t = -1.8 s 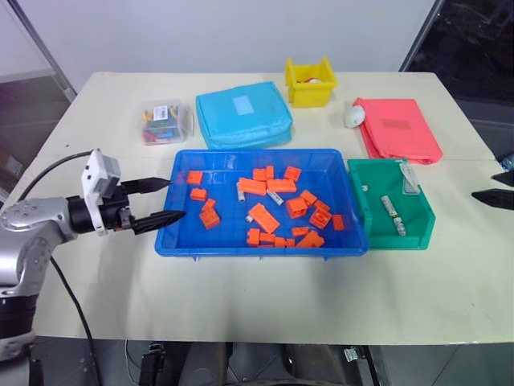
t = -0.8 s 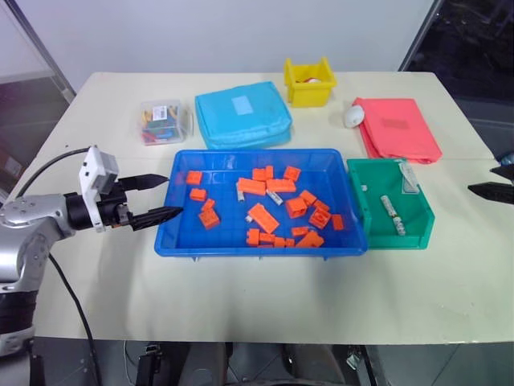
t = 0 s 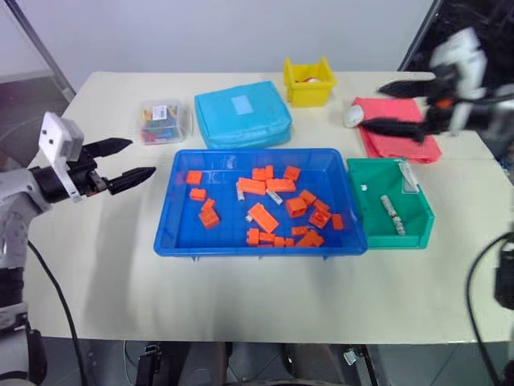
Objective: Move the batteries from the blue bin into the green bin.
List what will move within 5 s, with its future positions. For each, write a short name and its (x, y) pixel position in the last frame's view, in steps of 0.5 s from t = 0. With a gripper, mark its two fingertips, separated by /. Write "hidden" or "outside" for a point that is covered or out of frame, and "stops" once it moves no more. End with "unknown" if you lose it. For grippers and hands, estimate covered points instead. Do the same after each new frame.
white battery: (240, 191) (240, 191) (236, 191) (233, 191) (233, 191) (233, 191) (233, 190) (233, 189) (234, 189) (233, 189) (237, 180)
long orange brick: (252, 187) (251, 185) (248, 185) (245, 186) (260, 175) (275, 164) (288, 162) hidden hidden hidden hidden
left gripper: (133, 142)/(156, 169) (160, 165)/(182, 193) (161, 168)/(185, 195) (161, 173)/(186, 198) (160, 173)/(185, 196) (158, 172)/(184, 195) (158, 172)/(184, 195) (160, 173)/(186, 197) stops
right gripper: (377, 89)/(357, 124) (272, 134)/(259, 164) (247, 154)/(239, 187) (251, 171)/(244, 202) (265, 163)/(260, 188) (279, 155)/(276, 174) (282, 157)/(278, 175) (259, 163)/(253, 187) (236, 169)/(229, 198) (228, 175)/(222, 205) (234, 171)/(227, 196)

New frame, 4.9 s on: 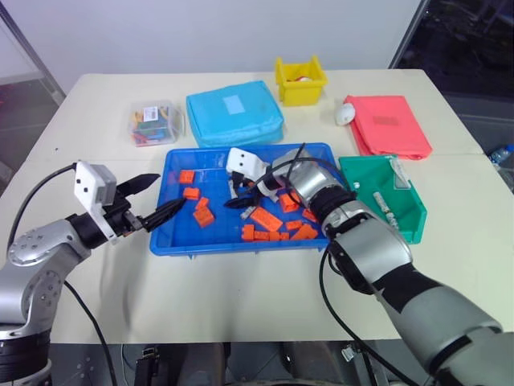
white battery: (233, 189) (251, 145) (302, 133) (403, 170) (385, 192) (372, 204) hidden hidden hidden hidden (374, 205)
white battery: (249, 211) (252, 210) (253, 210) (252, 209) (253, 209) (253, 209) (254, 210) (254, 209) (253, 191) (295, 159) (362, 158)
long orange brick: (266, 220) (269, 219) (270, 219) (269, 218) (270, 218) (270, 218) (271, 219) (274, 219) (281, 219) stops
left gripper: (161, 175)/(186, 199) (173, 173)/(196, 201) (187, 172)/(207, 202) (205, 170)/(218, 202) (202, 170)/(217, 201) (199, 173)/(215, 204) (195, 179)/(212, 210) (191, 178)/(208, 209) (191, 172)/(209, 203) (205, 170)/(222, 203) (220, 173)/(234, 207)
right gripper: (230, 180)/(223, 205) (248, 135)/(242, 160) (298, 122)/(293, 147) (399, 159)/(390, 183) (387, 143)/(373, 174) (333, 143)/(321, 180) (258, 175)/(254, 209) (249, 191)/(247, 215) (248, 187)/(246, 196) (291, 156)/(287, 165) (346, 142)/(342, 155)

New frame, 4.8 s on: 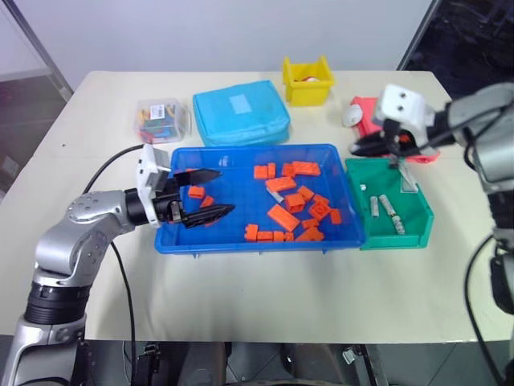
white battery: (359, 146) (367, 174) (375, 202) (377, 219) (376, 217) (376, 217) (376, 217) (379, 219) (377, 218) hidden hidden
white battery: (275, 195) (276, 195) (277, 195) (277, 195) (275, 194) (275, 194) (279, 217) (281, 218) (279, 217) (279, 216) (278, 211)
long orange brick: (280, 184) (282, 184) (283, 184) (282, 184) (279, 182) (275, 179) (266, 205) stops
long orange brick: (284, 217) (284, 217) (285, 218) (285, 217) (282, 218) (282, 218) (280, 227) (284, 228) (281, 227) (286, 227) (288, 228)
left gripper: (222, 173)/(235, 207) (217, 173)/(231, 207) (212, 174)/(227, 207) (206, 175)/(222, 208) (200, 174)/(219, 206) (198, 172)/(218, 203) (198, 171)/(218, 202) (194, 179)/(213, 210) stops
right gripper: (355, 143)/(351, 153) (334, 140)/(328, 159) (312, 136)/(305, 166) (292, 147)/(285, 179) (284, 169)/(280, 187) (281, 171)/(278, 185) (284, 168)/(282, 175) (287, 166)/(285, 177) (283, 191)/(283, 216) (283, 195)/(280, 218) (286, 197)/(283, 220)

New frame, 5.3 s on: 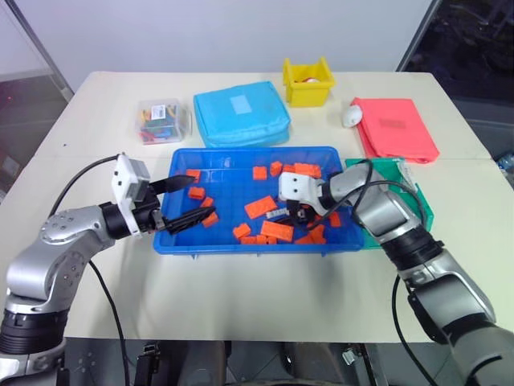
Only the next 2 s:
white battery: (276, 213) (281, 179) (344, 152) (385, 186) (388, 220)
left gripper: (196, 179)/(216, 208) (203, 174)/(222, 206) (219, 172)/(234, 204) (226, 173)/(238, 204) (224, 174)/(236, 205)
right gripper: (275, 207)/(271, 222) (279, 174)/(275, 185) (341, 149)/(337, 158) (391, 170)/(384, 184) (404, 181)/(386, 208)

